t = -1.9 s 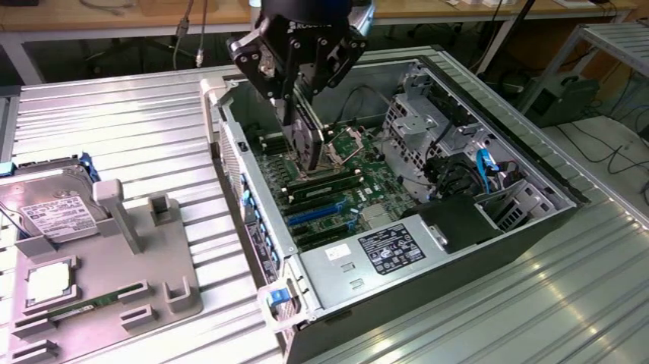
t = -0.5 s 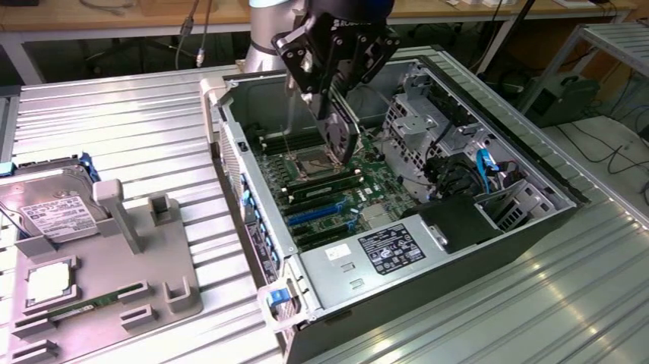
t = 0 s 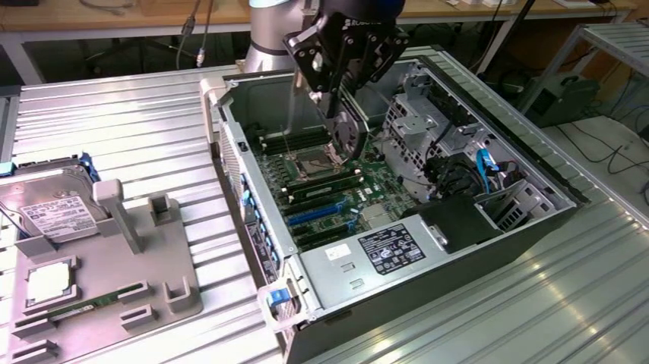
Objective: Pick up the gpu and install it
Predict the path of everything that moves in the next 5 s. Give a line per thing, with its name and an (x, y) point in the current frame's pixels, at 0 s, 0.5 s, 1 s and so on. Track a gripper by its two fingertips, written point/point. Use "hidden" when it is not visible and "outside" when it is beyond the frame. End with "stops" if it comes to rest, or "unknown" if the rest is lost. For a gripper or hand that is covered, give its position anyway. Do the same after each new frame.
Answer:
graphics card with black fan: (339, 113) (349, 111) (359, 108) (368, 106) (376, 104) stops
gripper: (343, 109)/(329, 112) (351, 108)/(338, 111) (361, 106)/(348, 109) (370, 105)/(357, 108) (381, 103)/(369, 106) stops

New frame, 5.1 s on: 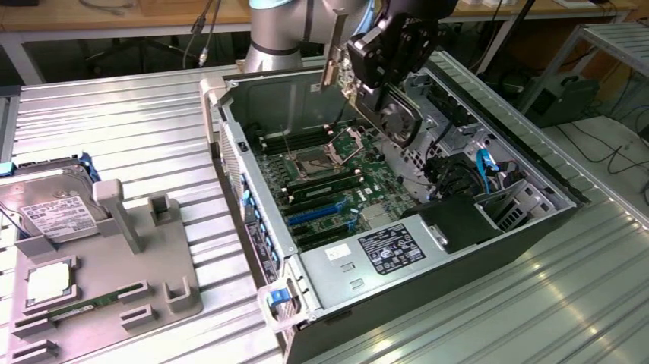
graphics card with black fan: (376, 101) (375, 100) (373, 99) (371, 98) (370, 98) (368, 97) (366, 97) stops

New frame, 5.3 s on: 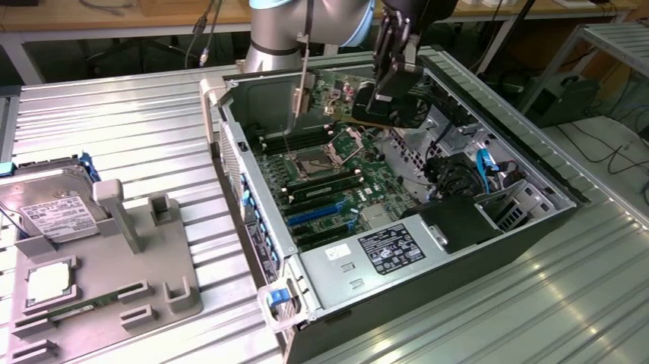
graphics card with black fan: (361, 99) (360, 100) (360, 101) (360, 102) (360, 103) (361, 105) (362, 107) (361, 111) (359, 115) stops
gripper: (374, 101)/(375, 110) (372, 99)/(374, 109) (371, 100)/(374, 110) (372, 101)/(375, 111) (372, 102)/(377, 112) (372, 102)/(377, 112) (371, 103)/(377, 112) (370, 105)/(377, 115) (369, 110)/(376, 119) stops

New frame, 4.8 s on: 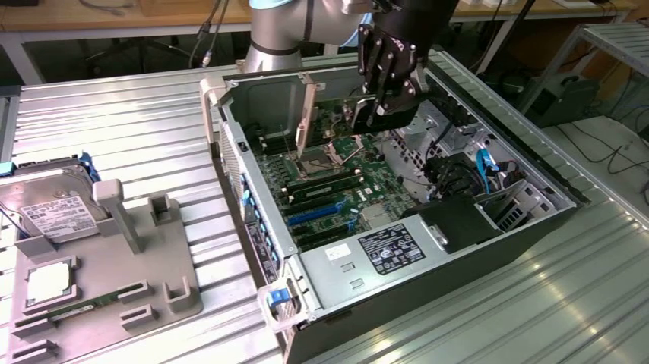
graphics card with black fan: (357, 118) (357, 119) (356, 121) (354, 124) (352, 127) (351, 130) (349, 132) (347, 135) (345, 138) (343, 140) (341, 143)
gripper: (368, 112)/(374, 122) (367, 113)/(373, 123) (367, 115)/(373, 124) (364, 119)/(371, 129) (363, 122)/(369, 132) (362, 124)/(369, 134) (361, 126)/(368, 135) (359, 128)/(366, 137) (355, 132)/(362, 141) (354, 134)/(360, 144) (352, 136)/(358, 146)

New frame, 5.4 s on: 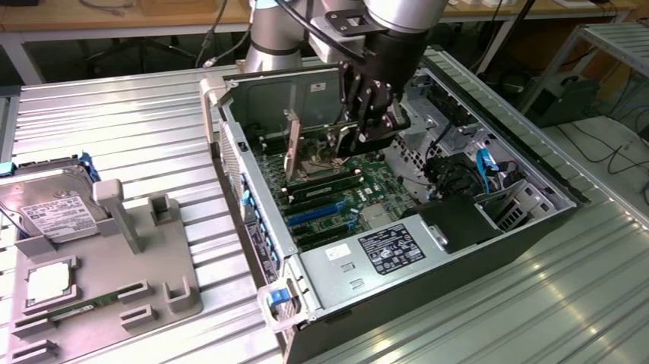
graphics card with black fan: (339, 145) (337, 148) (334, 150) (332, 153) (330, 156) (329, 159) (328, 163) (327, 166) (326, 169) (324, 173) (322, 176)
gripper: (351, 138)/(357, 147) (351, 139)/(357, 149) (347, 144)/(353, 153) (344, 149)/(350, 159) (341, 154)/(347, 163) (341, 156)/(347, 166) (340, 160)/(345, 170) (337, 164)/(342, 174) (336, 167)/(341, 177) (336, 170)/(341, 180) (333, 174)/(338, 184)

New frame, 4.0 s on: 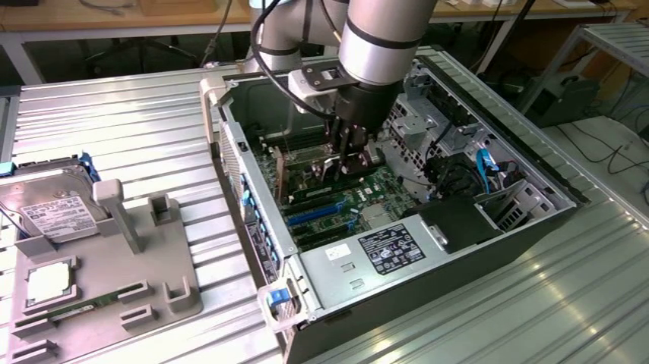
graphics card with black fan: (326, 169) (324, 173) (322, 176) (321, 180) (321, 183) (319, 186) (319, 189) (318, 191) (317, 194) (316, 197) (315, 200)
gripper: (336, 167)/(341, 177) (336, 170)/(341, 180) (333, 174)/(338, 184) (333, 177)/(338, 186) (333, 179)/(338, 189) (331, 182)/(336, 191) (330, 184)/(335, 193) (329, 186)/(334, 196) (328, 188)/(333, 198) (327, 191)/(331, 201) (325, 193)/(330, 203)

